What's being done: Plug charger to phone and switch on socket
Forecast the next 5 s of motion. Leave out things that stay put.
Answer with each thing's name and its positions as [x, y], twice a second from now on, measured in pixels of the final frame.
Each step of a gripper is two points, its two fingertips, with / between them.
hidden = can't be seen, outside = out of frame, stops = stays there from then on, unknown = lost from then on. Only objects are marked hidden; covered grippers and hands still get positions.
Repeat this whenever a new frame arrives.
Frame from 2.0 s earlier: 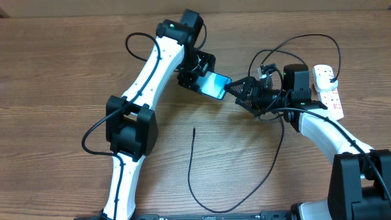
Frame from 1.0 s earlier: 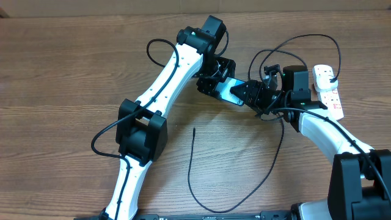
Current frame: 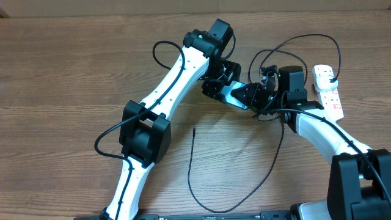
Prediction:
Galaxy smartphone with blue screen: [232, 94] [233, 94] [233, 94] [233, 94] [242, 89] [251, 83] [249, 76] stops
robot's left gripper: [226, 100]/[237, 81] [227, 101]/[237, 82] [226, 101]/[237, 82] [226, 101]/[237, 82] [222, 101]/[237, 77] [212, 81]/[229, 56] [229, 83]/[243, 57] [235, 83]/[244, 61] [240, 77]/[243, 70] [241, 76]/[243, 72] [242, 75]/[242, 74]
robot's right gripper: [233, 94]/[237, 96] [234, 94]/[236, 96] [234, 94]/[235, 95] [234, 94]/[235, 95] [236, 95]/[237, 95] [254, 85]/[254, 85] [254, 78]/[254, 78] [250, 78]/[250, 78] [249, 79]/[249, 79] [249, 78]/[249, 78] [254, 63]/[244, 92]

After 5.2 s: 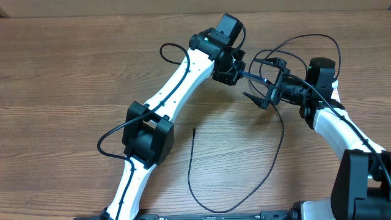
Galaxy smartphone with blue screen: [248, 75] [207, 67] [169, 66] [144, 62] [143, 62] [142, 62] [142, 62] [142, 62] [142, 62] [142, 62] [143, 59]
black charger cable: [269, 119] [269, 119] [269, 119] [269, 119] [269, 119] [269, 119] [269, 119] [269, 119] [269, 118] [269, 116] [268, 107]
robot's left gripper: [239, 73]/[240, 73] [196, 65]/[196, 64] [173, 56]/[174, 56] [152, 53]/[152, 52] stops
robot's right gripper: [254, 62]/[245, 92] [262, 62]/[257, 88] [229, 72]/[232, 88] [191, 105]/[205, 117] [183, 103]/[207, 108] [187, 123]/[211, 126] [184, 132]/[208, 133] [191, 136]/[208, 138] [197, 137]/[202, 137] [201, 135]/[201, 135] [189, 93]/[189, 93]

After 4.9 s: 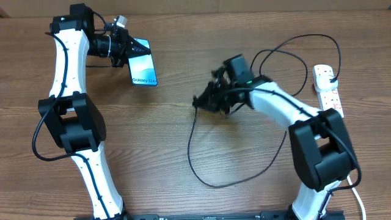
Galaxy smartphone with blue screen: [142, 62] [150, 44] [154, 24] [154, 6] [160, 3] [167, 3] [174, 5] [171, 4] [172, 5] [175, 6] [177, 8]
black charger cable: [269, 108] [265, 102] [261, 96] [257, 92] stops
robot's left gripper: [149, 52]/[150, 52] [161, 31]/[161, 31] [160, 8]/[160, 7] outside outside outside outside outside outside outside outside
robot's right gripper: [194, 104]/[194, 104] [179, 80]/[179, 80] [177, 73]/[177, 73] [177, 53]/[177, 53] [179, 51]/[179, 51] [180, 49]/[180, 49] [180, 48]/[180, 48] [183, 47]/[183, 47] stops

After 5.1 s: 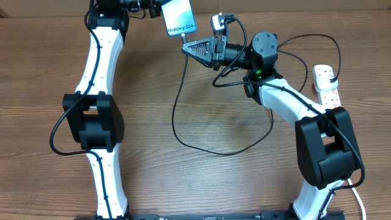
Galaxy smartphone with blue screen: [177, 9] [181, 9] [184, 10] [187, 11] [190, 14] [190, 16] [182, 23] [181, 45] [188, 70] [191, 74] [194, 79]
black charger cable: [258, 91] [258, 91] [259, 92] [259, 92] [259, 92] [258, 92] [257, 94] [257, 99] [259, 105] [260, 107] [262, 108]
robot's left gripper: outside outside outside outside outside outside [183, 5]/[183, 4] [184, 39]/[185, 39] [195, 70]/[196, 70] [199, 77]/[199, 77] [197, 70]/[197, 70]
robot's right gripper: [185, 48]/[185, 48] [186, 47]/[186, 47] [189, 48]/[189, 48] [192, 49]/[192, 49] [192, 48]/[192, 48] [198, 34]/[196, 47] [216, 40]/[218, 58] [218, 77]/[232, 91] [231, 84]/[251, 96] stops

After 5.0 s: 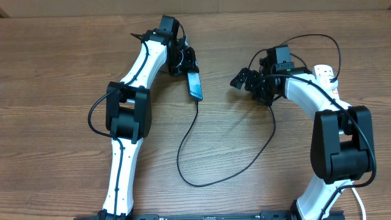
Galaxy smartphone with blue screen: [194, 79] [197, 79] [199, 80] [200, 81] [203, 81] stops
robot's left gripper: [197, 70]/[197, 70] [200, 70]/[202, 70] [198, 71]/[204, 69] [194, 73]/[208, 67] [193, 73]/[207, 68] [182, 79]/[205, 71] [153, 61]/[183, 56] [150, 56]/[182, 51] stops
robot's right gripper: [233, 84]/[253, 96] [233, 83]/[253, 96] [233, 83]/[253, 95] [233, 83]/[253, 95] [233, 84]/[253, 95] [233, 83]/[254, 95] [233, 83]/[254, 95] [233, 83]/[254, 95] [243, 61]/[265, 73] [356, 23]/[380, 46] [377, 59]/outside

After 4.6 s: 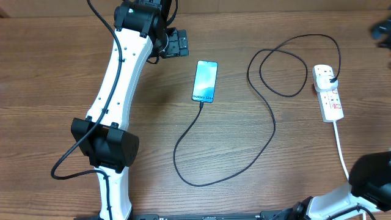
robot's right gripper: [378, 29]/outside [362, 64]/[378, 85] [335, 76]/[350, 92] [329, 74]/[348, 88] [318, 75]/[337, 88] [317, 76]/[336, 89] [317, 76]/[335, 90] stops

